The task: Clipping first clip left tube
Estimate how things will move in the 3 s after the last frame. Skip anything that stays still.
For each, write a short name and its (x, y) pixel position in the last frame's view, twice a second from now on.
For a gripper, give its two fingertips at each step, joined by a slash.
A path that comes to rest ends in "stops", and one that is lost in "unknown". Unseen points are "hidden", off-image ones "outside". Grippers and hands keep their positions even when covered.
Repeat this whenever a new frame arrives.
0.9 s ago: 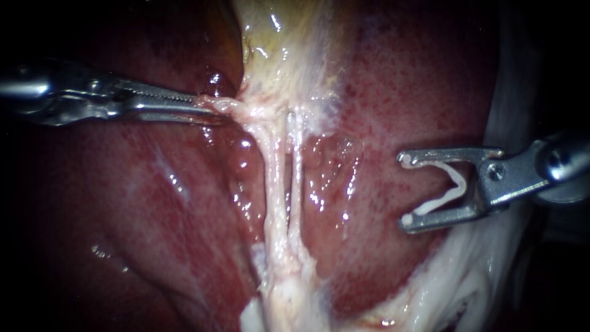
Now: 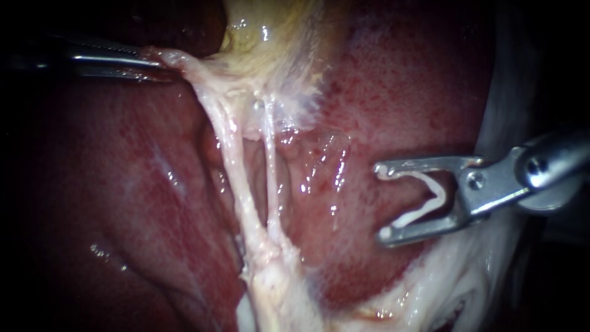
white surgical clip: (416, 201) (338, 212) (298, 221) (285, 231) (263, 240) (251, 252) (253, 254)
right gripper: (379, 169)/(383, 238) (306, 185)/(304, 245) (272, 195)/(263, 251) (259, 207)/(250, 262) (234, 218)/(231, 271) (221, 230)/(217, 285) (221, 238)/(217, 281)

